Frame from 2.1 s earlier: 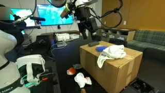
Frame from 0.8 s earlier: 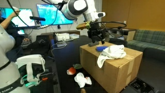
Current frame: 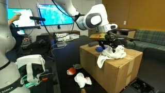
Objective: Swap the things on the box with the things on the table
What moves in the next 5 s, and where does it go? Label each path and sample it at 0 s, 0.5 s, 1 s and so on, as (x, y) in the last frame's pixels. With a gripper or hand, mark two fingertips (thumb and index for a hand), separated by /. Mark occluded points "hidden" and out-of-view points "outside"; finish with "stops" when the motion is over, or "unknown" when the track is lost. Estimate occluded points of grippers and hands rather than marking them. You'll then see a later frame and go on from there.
white towel: (111, 54) (111, 55) (112, 55) (113, 65) (115, 76) (116, 83) hidden hidden hidden hidden hidden
human hand on the right: (27, 39)/(29, 40) (27, 39)/(29, 41) (27, 41)/(29, 43) outside outside outside (26, 42)/(28, 43) stops
gripper: (114, 52)/(105, 51) (115, 55)/(108, 54) (115, 54)/(113, 53) (120, 53)/(118, 53) (120, 66)/(118, 65) outside/(106, 92) outside outside outside outside outside

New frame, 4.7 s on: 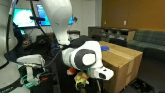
brown plush animal: (83, 92) (83, 92) hidden hidden hidden (83, 92) (87, 88) (95, 72) (103, 57) (110, 50) (116, 53)
human hand on the left: outside outside outside outside outside outside outside (6, 8)/(9, 10) (10, 9)/(13, 10) (16, 11)/(19, 12) (19, 10)/(22, 11)
gripper: outside outside outside/(89, 92) outside outside outside (92, 92)/(91, 91) (99, 71)/(98, 70) (105, 53)/(104, 53) (113, 49)/(111, 49) (120, 55)/(119, 55)

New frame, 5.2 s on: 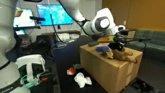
blue sponge: (103, 49) (103, 49) (103, 49) (102, 49) (100, 48) (100, 47) (100, 47) (100, 47) (99, 47) (98, 46) (96, 42)
human hand on the left: (20, 10)/(22, 11) (20, 11)/(22, 12) (20, 13)/(22, 13) (20, 15)/(23, 15) (22, 14)/(25, 15) (22, 14)/(25, 15) (23, 16)/(26, 16) (24, 17)/(27, 17) (24, 16)/(26, 16) (21, 13)/(24, 14) (14, 10)/(18, 11)
gripper: (120, 55)/(119, 55) (123, 48)/(116, 48) (118, 44)/(110, 44) (112, 50)/(107, 48) (108, 49)/(103, 47) (107, 47)/(103, 45) (104, 46)/(99, 44) (103, 48)/(98, 46) (100, 49)/(96, 47) (99, 48)/(96, 47) (98, 44)/(97, 44)

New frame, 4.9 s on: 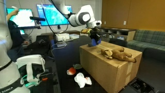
blue sponge: (96, 42) (93, 43) (84, 50) (84, 63) (83, 76) (86, 82) (89, 87) (92, 92) stops
crumpled white plastic bag: (82, 80) (82, 80) (82, 80) (82, 80) (82, 80) (82, 80) (82, 80) (82, 80) (82, 80) (81, 78) (81, 76)
human hand on the left: (16, 10)/(19, 11) (7, 11)/(11, 14) (4, 18)/(7, 19) outside outside outside outside outside outside outside outside
gripper: (98, 44)/(97, 44) (94, 46)/(93, 46) (86, 54)/(85, 54) (80, 67)/(79, 66) (83, 80)/(82, 79) (91, 89)/(89, 87) outside/(91, 88) (96, 88)/(90, 82) (88, 81)/(82, 75) (85, 79)/(80, 74) (82, 78)/(77, 72)

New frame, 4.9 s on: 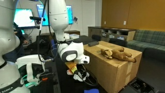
crumpled white plastic bag: (81, 76) (79, 77) (81, 78) (82, 69) (82, 61) (90, 53) (98, 46) (105, 41) (107, 42) (110, 44) (112, 45)
human hand on the left: outside outside outside outside outside outside outside (28, 15)/(30, 15) (26, 13)/(29, 13) (25, 11)/(27, 11) (25, 11)/(28, 11)
human hand on the right: (26, 41)/(28, 43) (26, 41)/(28, 43) (26, 41)/(28, 43) (27, 42)/(29, 44) (27, 43)/(29, 45) (27, 44)/(28, 45) (26, 44)/(28, 46) (25, 44)/(27, 46) (26, 44)/(28, 46) stops
gripper: (83, 78)/(77, 72) (80, 80)/(76, 75) (80, 79)/(79, 78) (79, 76)/(78, 75) (80, 63)/(80, 63) (89, 46)/(88, 46) (98, 41)/(98, 41) (105, 44)/(104, 44) (109, 47)/(108, 47) (114, 44)/(108, 44) (114, 38)/(107, 39)

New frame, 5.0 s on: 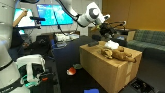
dark grey block: (93, 44) (93, 44) (93, 44) (94, 44) (94, 44) (93, 43) (91, 43) (87, 41) (77, 49) (69, 59) (71, 66)
human hand on the left: (25, 11)/(28, 11) (27, 16)/(30, 16) (28, 18)/(31, 19) (29, 19)/(31, 20) (29, 19)/(31, 20) (26, 16)/(29, 17) (18, 17)/(21, 17) (8, 18)/(11, 19) (11, 21)/(15, 22) (16, 31)/(19, 31) (17, 31)/(20, 32)
human hand on the right: (27, 44)/(29, 45) (26, 43)/(28, 45) (26, 43)/(28, 45) (26, 43)/(28, 45) (26, 43)/(28, 45) (27, 43)/(28, 45) (27, 43)/(29, 45) (28, 43)/(29, 45) (26, 43)/(28, 45) (25, 43)/(26, 46) (24, 43)/(25, 45)
gripper: (114, 38)/(107, 39) (102, 39)/(96, 39) (94, 43)/(89, 42) (94, 45)/(89, 45) (94, 45)/(89, 45) (93, 45)/(90, 45) (92, 45)/(88, 44) (86, 43)/(82, 43) (76, 50)/(72, 50) (69, 61)/(65, 60) (70, 68)/(65, 68)

